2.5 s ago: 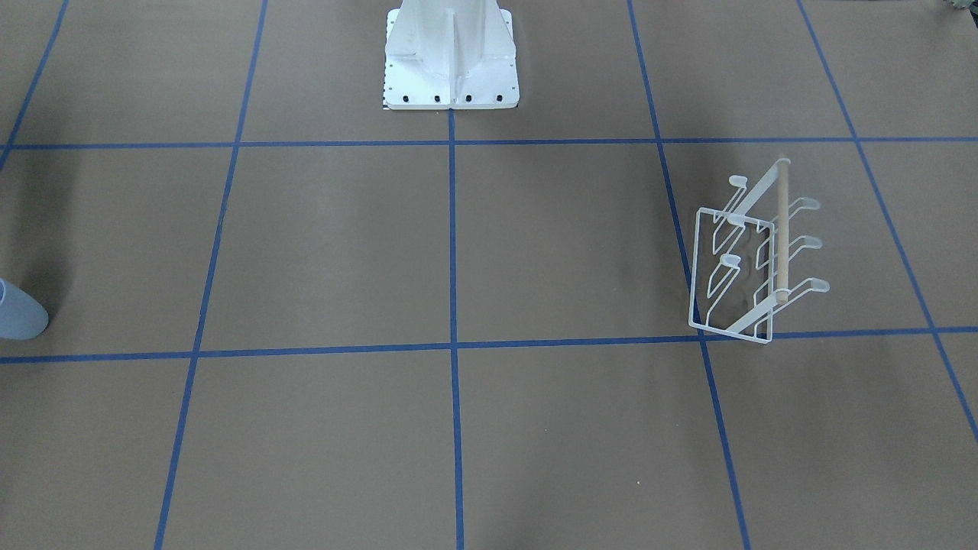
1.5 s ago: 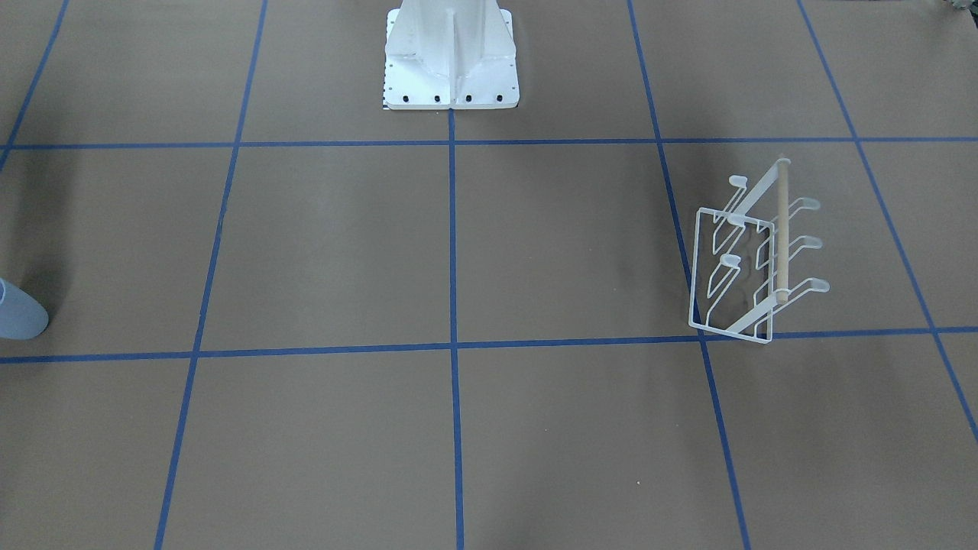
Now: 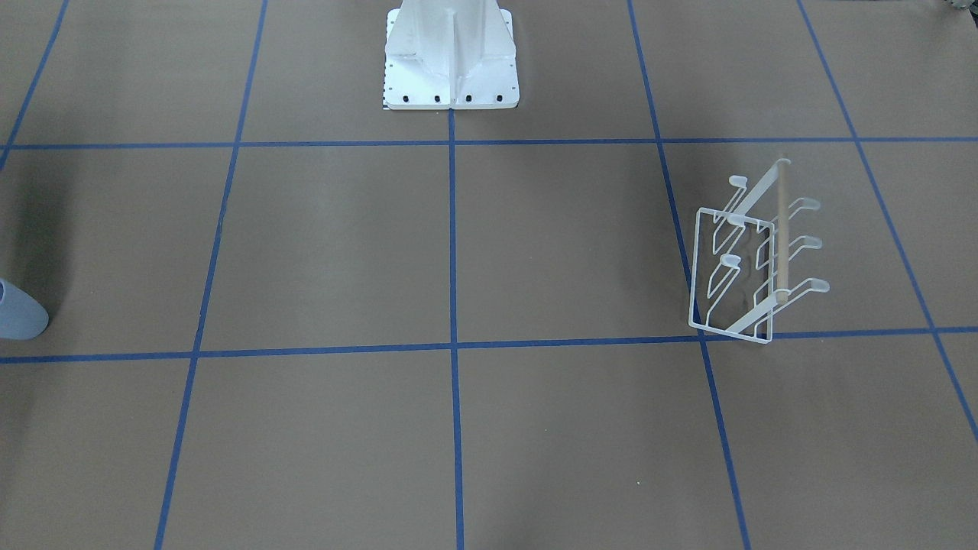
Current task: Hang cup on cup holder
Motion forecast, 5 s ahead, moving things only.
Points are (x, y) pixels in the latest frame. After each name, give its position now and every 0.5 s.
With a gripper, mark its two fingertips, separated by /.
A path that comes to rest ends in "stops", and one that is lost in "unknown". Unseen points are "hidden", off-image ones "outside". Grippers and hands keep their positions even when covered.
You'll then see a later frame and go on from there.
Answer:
light blue cup: (12, 309) (12, 309) (12, 309) (18, 306) (39, 294) (65, 280) (203, 216) (308, 165) (410, 114) (425, 60) hidden
robot's left gripper: outside outside outside outside outside outside outside/(976, 225) (949, 232)/(910, 221) (855, 207)/(842, 184) (735, 146)/(728, 108) (627, 61)/outside
robot's right gripper: outside outside outside outside outside (33, 284)/(30, 285) (152, 228)/(149, 230) (294, 186)/(292, 189) (372, 130)/(370, 133) (397, 63)/(397, 67) (415, 6)/(415, 10)

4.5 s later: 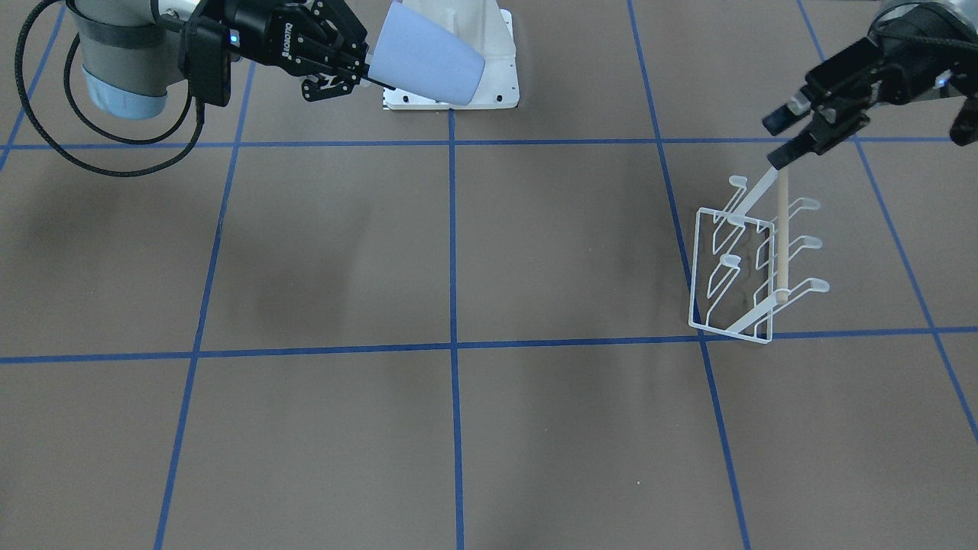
robot's left gripper: (725, 138)/(717, 99) (618, 54)/outside (544, 6)/outside outside outside outside outside outside outside outside outside
robot's right gripper: (399, 58)/(399, 62) (416, 2)/(416, 7) outside outside outside outside outside outside outside outside outside/(404, 12)

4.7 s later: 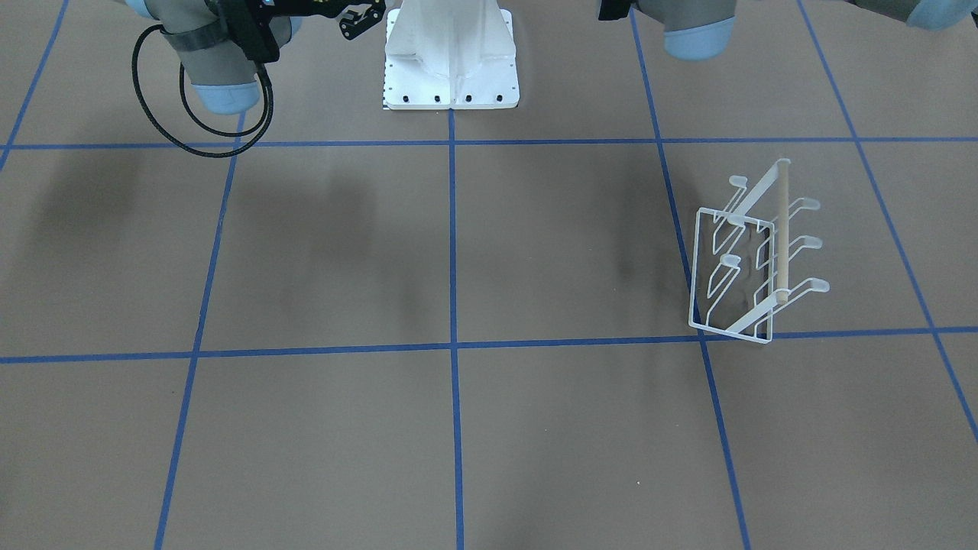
light blue cup: hidden hidden (486, 29) (540, 85) (626, 157) (686, 177) (722, 199) (732, 223) (742, 246) (744, 261) (737, 270)
robot's left gripper: outside outside (496, 15)/outside (569, 95)/(545, 56) (663, 161)/(626, 139) (727, 169)/(680, 157) (764, 194)/(712, 187) (778, 225)/(724, 219) (778, 238)/(725, 232) (775, 256)/(724, 250) (777, 261)/(721, 255)
robot's right gripper: outside outside/(382, 36) (264, 75)/(262, 142) (140, 244)/(105, 287) outside outside outside outside stops

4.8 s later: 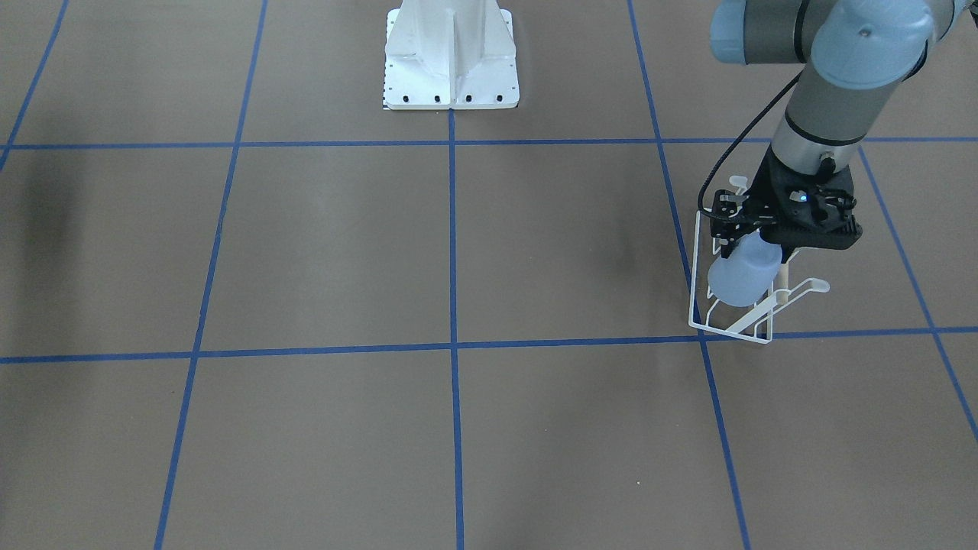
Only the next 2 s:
light blue cup: (744, 269) (725, 273) (707, 277) stops
robot's left gripper: (775, 260)/(724, 255) (777, 251)/(709, 243) (811, 224)/(739, 215) outside/(910, 202) outside

